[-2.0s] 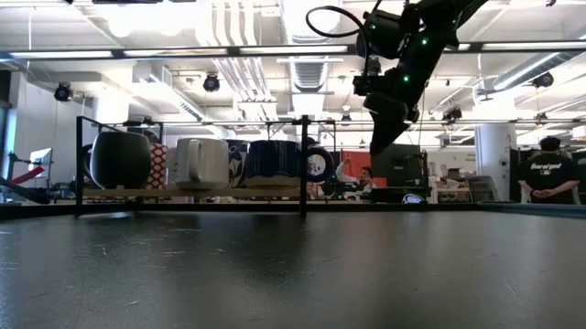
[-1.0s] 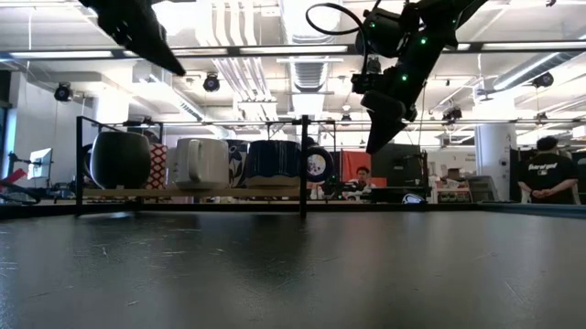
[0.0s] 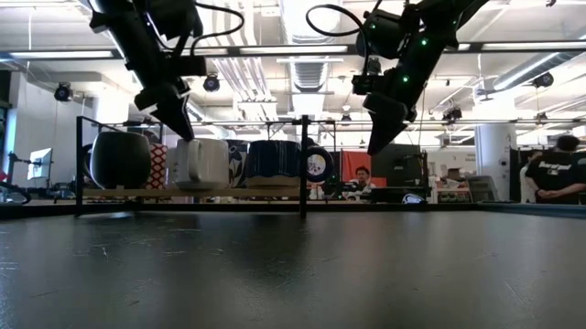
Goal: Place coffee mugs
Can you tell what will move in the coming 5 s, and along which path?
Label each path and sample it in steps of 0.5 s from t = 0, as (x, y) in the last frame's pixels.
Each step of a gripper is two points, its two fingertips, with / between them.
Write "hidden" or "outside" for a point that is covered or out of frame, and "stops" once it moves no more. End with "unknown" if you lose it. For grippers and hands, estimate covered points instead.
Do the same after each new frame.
white mug with lettering: (202, 164) (203, 164) (204, 164) (204, 164) (204, 164) (210, 164) (217, 164) (218, 164) (224, 164) stops
left gripper: (192, 139)/(189, 141) (201, 141)/(197, 143) (213, 136)/(210, 138) (190, 127)/(187, 129) (176, 133)/(172, 134) (183, 142)/(180, 144) (191, 140)/(188, 142) (189, 142)/(186, 144) (194, 151)/(190, 153) (193, 128)/(189, 130) (204, 82)/(201, 87)
right gripper: (369, 154)/(373, 154) (371, 156)/(375, 156) (371, 156)/(375, 156) (371, 157)/(375, 157) (374, 160)/(377, 160) (374, 160)/(377, 160) (374, 160)/(377, 160) (374, 160)/(377, 160) (374, 161)/(378, 161) (383, 162)/(388, 162) (436, 127)/(464, 130)

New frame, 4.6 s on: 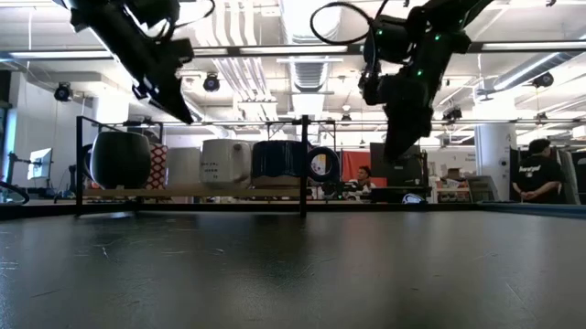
green and white patterned mug: hidden hidden hidden hidden hidden hidden hidden hidden hidden (378, 130) (317, 162)
left gripper: (192, 122)/(189, 124) (208, 72)/(204, 78) (224, 33)/(221, 41) (244, 27)/(241, 35) (257, 15)/(253, 25) (260, 14)/(256, 24) (260, 14)/(256, 24) (259, 16)/(255, 26) (250, 26)/(247, 36) (231, 48)/(227, 55) (215, 66)/(212, 72)
right gripper: (385, 162)/(391, 162) (449, 119)/(482, 123) (499, 84)/(555, 91) outside outside outside outside outside outside (388, 101)/(393, 99) (325, 138)/(330, 138)

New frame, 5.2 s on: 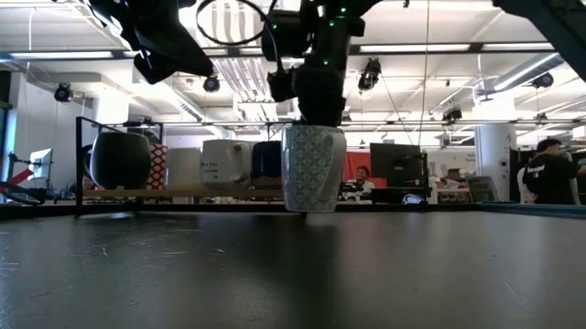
green and white patterned mug: (313, 168) (312, 180) (304, 180) (304, 180) (308, 180) stops
left gripper: (213, 69)/(210, 75) (213, 69)/(210, 75) (211, 73)/(207, 80) (211, 73)/(207, 80) (211, 72)/(208, 78) (213, 71)/(209, 77) (213, 71)/(210, 77) (213, 71)/(210, 78) (234, 70)/(230, 78) (257, 93)/(252, 101) (288, 104)/(282, 113)
right gripper: (318, 146)/(322, 146) (315, 159)/(320, 159) (312, 159)/(321, 159) (315, 154)/(323, 154) (320, 148)/(326, 148) (303, 113)/(307, 113) (299, 112)/(303, 112) (299, 122)/(305, 121) (319, 112)/(323, 112) (348, 126)/(352, 126) (351, 158)/(355, 158)

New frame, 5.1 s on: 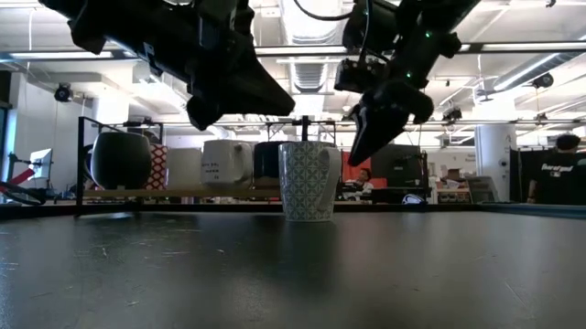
green and white patterned mug: (309, 180) (308, 180) (307, 180) (303, 180) (298, 180) (295, 180) stops
left gripper: (295, 105)/(288, 114) (295, 118)/(288, 127) (295, 120)/(288, 129) (293, 122)/(285, 132) (289, 126)/(280, 137) (283, 130)/(272, 141) (274, 136)/(259, 146) (272, 142)/(255, 149) (277, 138)/(257, 149) (281, 148)/(259, 158) (280, 158)/(261, 165)
right gripper: (350, 164)/(354, 165) (327, 148)/(331, 150) (324, 151)/(328, 153) (328, 160)/(332, 161) (328, 163)/(332, 163) (349, 146)/(354, 147) (375, 116)/(379, 118) (384, 120)/(389, 122) (389, 121)/(394, 123) stops

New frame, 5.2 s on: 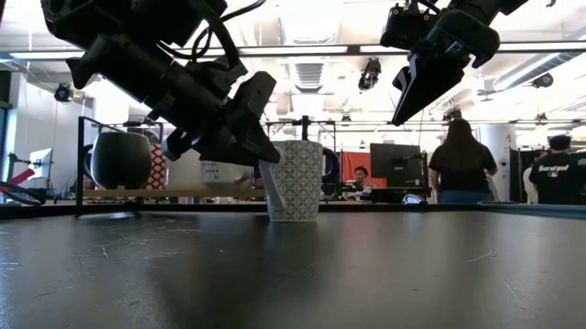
green and white patterned mug: (292, 180) (285, 180) (240, 173) (198, 165) (174, 161) (170, 168) (164, 178) (152, 180) (148, 180) stops
left gripper: (278, 160)/(262, 164) (276, 161)/(263, 164) (251, 142)/(240, 146) (223, 127)/(213, 131) (200, 124)/(190, 127) (194, 136)/(181, 139) (188, 160)/(166, 162) (180, 178)/(144, 177) (165, 184)/(129, 186) (153, 171)/(131, 180) (151, 126)/(139, 131)
right gripper: (393, 123)/(397, 125) (393, 123)/(397, 125) (393, 123)/(397, 125) (392, 123)/(397, 125) (387, 120)/(392, 122) (379, 115)/(384, 117) (376, 111)/(381, 114) stops

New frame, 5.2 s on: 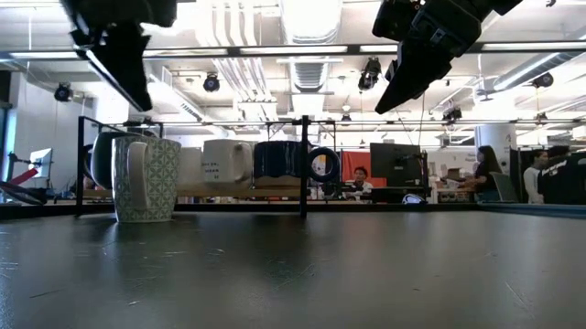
green and white patterned mug: (146, 179) (146, 179) (146, 179) (146, 179) (157, 180) (162, 147) (166, 147) (170, 148) (173, 152) (171, 157) (170, 161)
left gripper: (150, 108)/(143, 111) (169, 131)/(161, 135) (176, 135)/(168, 140) (173, 159)/(168, 157) (168, 160)/(166, 157) (172, 129)/(170, 127) (177, 131)/(174, 129) (181, 134)/(178, 132) (185, 137)/(181, 135) (183, 141)/(179, 139) (181, 143)/(179, 142)
right gripper: (375, 111)/(380, 113) (378, 113)/(383, 116) (380, 115)/(385, 118) (380, 115)/(385, 118) (380, 115)/(385, 118) (380, 115)/(385, 118) (384, 118)/(389, 121) stops

